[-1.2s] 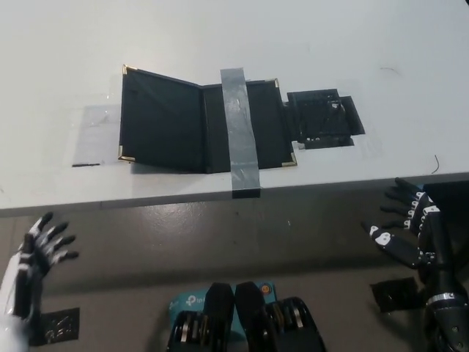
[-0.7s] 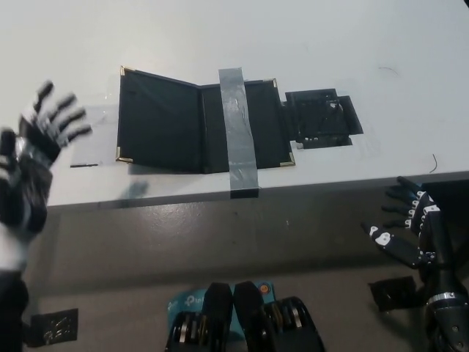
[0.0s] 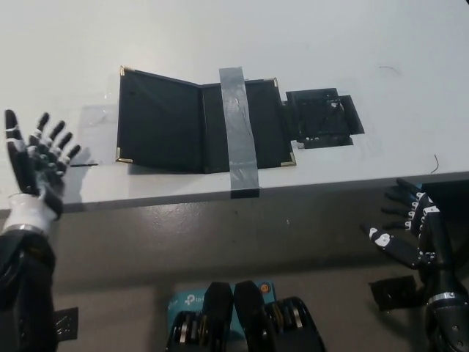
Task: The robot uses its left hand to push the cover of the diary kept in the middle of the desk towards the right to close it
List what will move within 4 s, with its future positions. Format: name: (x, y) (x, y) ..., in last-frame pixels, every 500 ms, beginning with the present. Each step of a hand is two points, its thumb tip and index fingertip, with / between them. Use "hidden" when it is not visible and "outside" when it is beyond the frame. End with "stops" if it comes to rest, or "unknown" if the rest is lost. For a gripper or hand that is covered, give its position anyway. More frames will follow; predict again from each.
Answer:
black USC diary: (204, 124) (205, 122) (211, 124) (235, 115) (244, 118) (247, 125) stops
left robot hand: (10, 111)/(47, 114) (71, 100)/(111, 109) (79, 108)/(117, 117) (232, 105)/(249, 67) (297, 125)/(299, 80) (331, 152)/(320, 113) (252, 189)/(250, 130) (77, 222)/(67, 193) outside

